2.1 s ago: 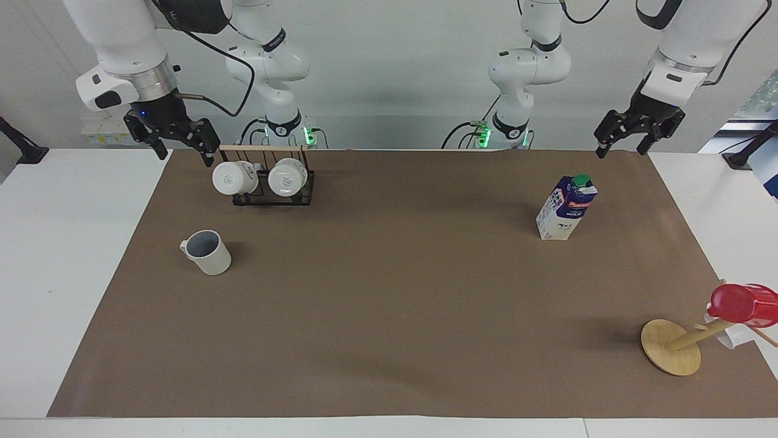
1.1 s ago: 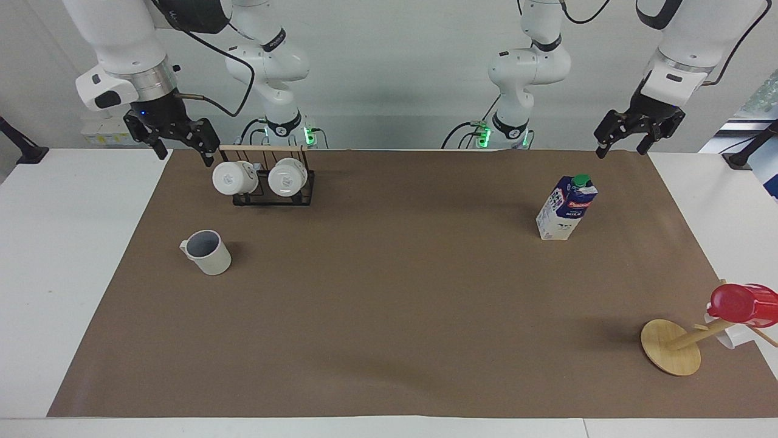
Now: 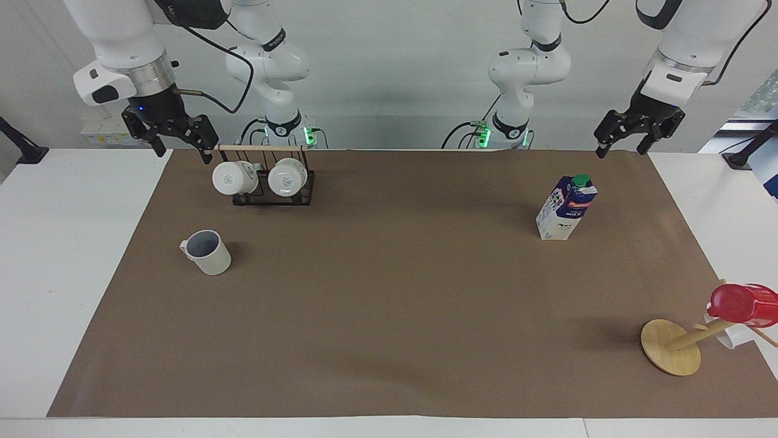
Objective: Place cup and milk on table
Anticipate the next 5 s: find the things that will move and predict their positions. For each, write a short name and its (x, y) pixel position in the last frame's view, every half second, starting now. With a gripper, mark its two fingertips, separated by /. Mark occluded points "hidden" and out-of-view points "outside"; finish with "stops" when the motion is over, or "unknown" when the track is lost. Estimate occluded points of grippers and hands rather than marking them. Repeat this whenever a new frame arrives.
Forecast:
white mug: (208, 252) (208, 252) (208, 252) (208, 252) (208, 252) (208, 252) (208, 252) (206, 252) (240, 250) (307, 236) (338, 229)
robot's left gripper: (603, 155)/(640, 152) (603, 155)/(640, 152) (600, 155)/(638, 152) (595, 155)/(634, 152) (593, 153)/(631, 150) (577, 155)/(614, 154) (572, 170)/(608, 169) (572, 182)/(606, 182) (567, 189)/(600, 190) (569, 191)/(595, 192) (571, 192)/(590, 193)
robot's right gripper: (164, 154)/(207, 161) (155, 150)/(197, 158) (172, 177)/(212, 184) (193, 209)/(229, 215) (196, 236)/(230, 242) (202, 244)/(235, 250) (212, 249)/(226, 250) (218, 251)/(219, 251) (249, 247)/(250, 247) (322, 233)/(324, 233) (376, 225)/(377, 226)

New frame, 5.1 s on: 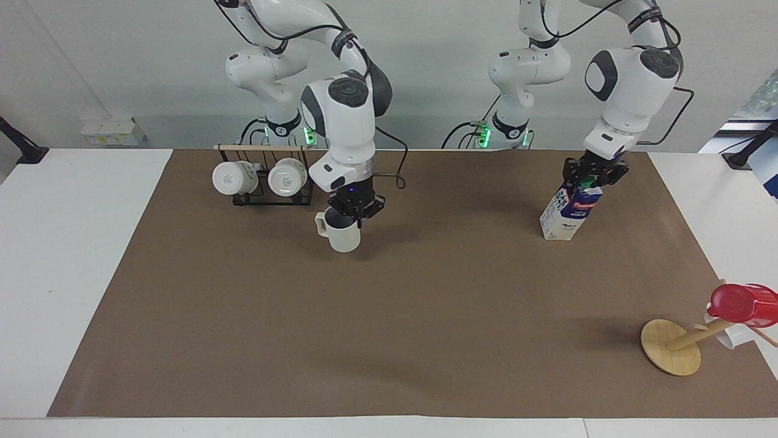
white mug: (340, 229) (384, 230) (399, 232) stops
blue and white milk carton: (569, 209) (569, 210) (568, 211) (551, 213) (488, 215) (457, 210) (451, 213) (445, 214) stops
robot's left gripper: (571, 193)/(590, 193) (572, 193)/(589, 194) (572, 194)/(586, 194) (547, 199)/(561, 198) (486, 195)/(500, 194) (454, 195)/(468, 194) (446, 199)/(459, 198) (440, 199)/(464, 197) (434, 200)/(467, 198) (461, 195)/(496, 193) (546, 179)/(581, 176)
robot's right gripper: (384, 226)/(385, 226) (413, 231)/(415, 231) (401, 228)/(428, 232) (352, 219)/(387, 228) (293, 208)/(327, 219) (234, 197)/(269, 209) (194, 180)/(231, 190) (172, 140)/(212, 151) (172, 135)/(214, 143) (175, 136)/(219, 143) (179, 135)/(223, 142)

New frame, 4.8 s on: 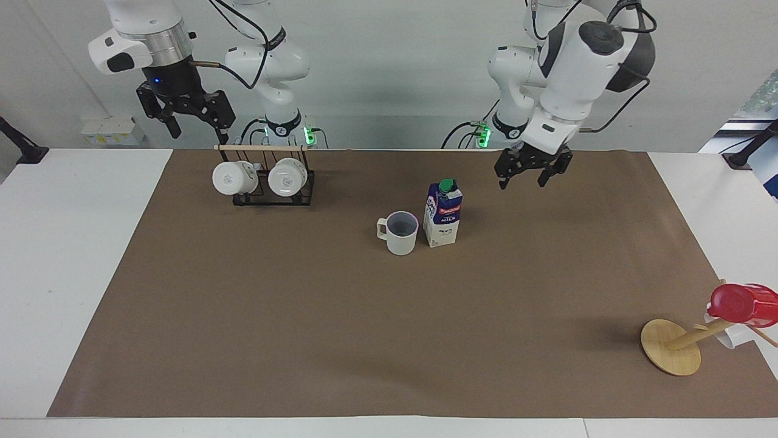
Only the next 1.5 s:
robot's left gripper: (503, 187)/(538, 185) (582, 174)/(616, 169) (588, 172)/(622, 168) (593, 164)/(629, 158)

